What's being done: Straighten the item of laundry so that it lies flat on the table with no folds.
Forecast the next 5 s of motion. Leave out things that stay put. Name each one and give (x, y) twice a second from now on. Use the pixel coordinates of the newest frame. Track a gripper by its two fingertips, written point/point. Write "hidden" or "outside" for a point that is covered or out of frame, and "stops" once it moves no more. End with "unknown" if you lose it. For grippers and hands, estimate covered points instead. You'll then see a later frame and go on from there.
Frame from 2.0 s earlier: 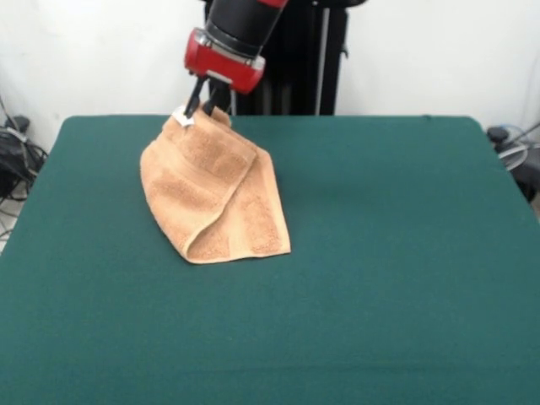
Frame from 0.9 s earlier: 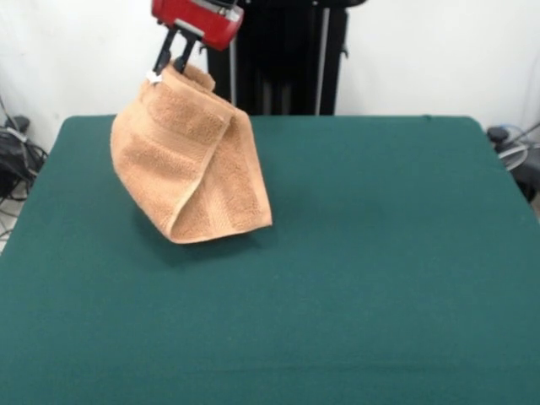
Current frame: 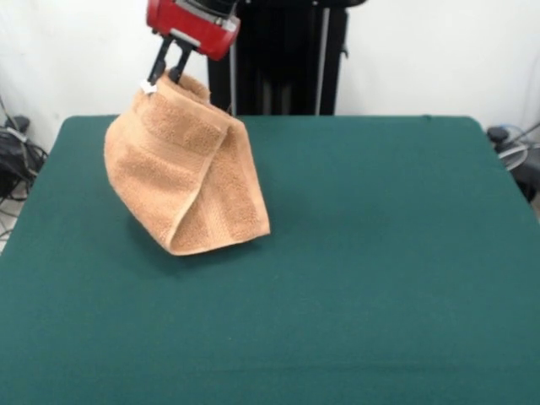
orange towel: (185, 170) (203, 181) (207, 188) (203, 193) (198, 198) (196, 206) stops
gripper: (164, 89)/(163, 89) (184, 105)/(183, 105) (186, 116)/(185, 115) (176, 126)/(176, 125) (173, 129)/(172, 129) (185, 151)/(162, 142) (177, 157)/(148, 146) (179, 148)/(152, 136) (192, 128)/(164, 116) (216, 118)/(188, 106) (232, 126)/(204, 115)

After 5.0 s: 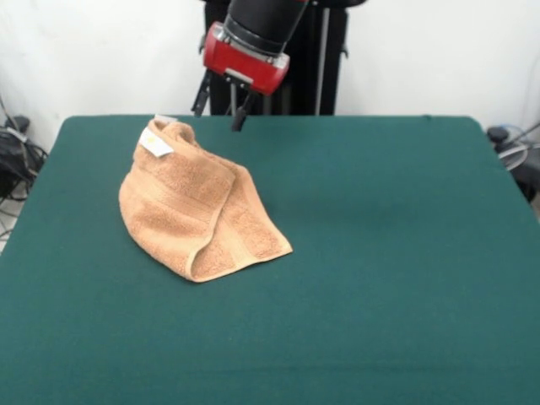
gripper: (232, 127)/(204, 115) (228, 134)/(200, 123) (225, 142)/(199, 131) (233, 149)/(207, 139) (228, 158)/(201, 148) (225, 163)/(198, 152) (223, 168)/(195, 157) (223, 171)/(196, 160) (225, 169)/(197, 159) (231, 152)/(202, 140) (238, 132)/(206, 120)

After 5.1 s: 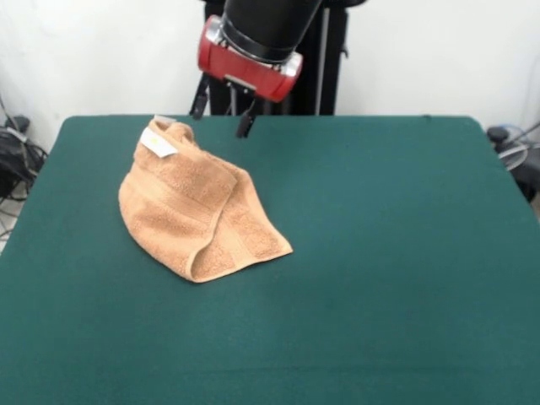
gripper: (236, 133)/(203, 121) (211, 151)/(178, 140) (202, 167)/(170, 162) (233, 183)/(204, 187) (273, 189)/(246, 196) (285, 169)/(258, 177) (268, 155)/(241, 163) (252, 151)/(225, 158) (230, 145)/(202, 151) (203, 140)/(176, 146) (199, 144)/(173, 151)

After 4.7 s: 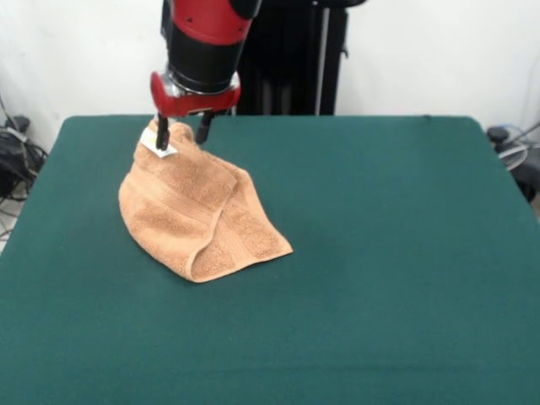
gripper: (199, 141)/(172, 147) (200, 150)/(174, 157) (208, 171)/(183, 178) (205, 167)/(180, 174) (180, 140)/(151, 144) (167, 124)/(137, 127) (168, 124)/(138, 128) (171, 126)/(142, 130) (179, 139)/(152, 144) (184, 144)/(156, 150) (184, 152)/(156, 158)

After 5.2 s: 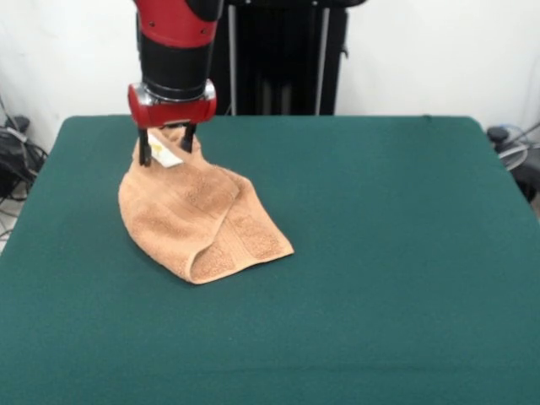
orange towel: (194, 210) (193, 212) (192, 211) (197, 212) (208, 211) (232, 199) (252, 165) (283, 114) (246, 98) (205, 72) (127, 64)
gripper: (184, 159)/(156, 164) (171, 171)/(160, 173) (165, 170)/(165, 170) (177, 167)/(177, 167) (205, 160)/(205, 160) (248, 134)/(248, 134) (258, 90)/(258, 90) (268, 15)/(268, 15) outside outside outside

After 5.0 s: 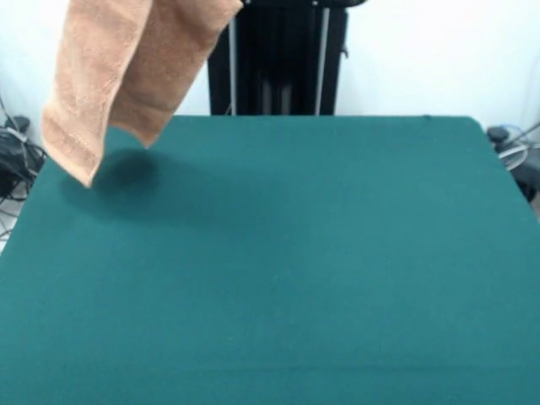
orange towel: (127, 64) (140, 78) (140, 114) (157, 146) (185, 154) (216, 159) (231, 159) (231, 163) (224, 168) stops
gripper: outside outside (118, 19)/(118, 19) (177, 68)/(177, 68) (242, 82)/(242, 82) (280, 79)/(280, 79) (295, 70)/(295, 70) (295, 78)/(295, 78) (292, 101)/(292, 101) (298, 112)/(298, 112) (321, 113)/(299, 108)

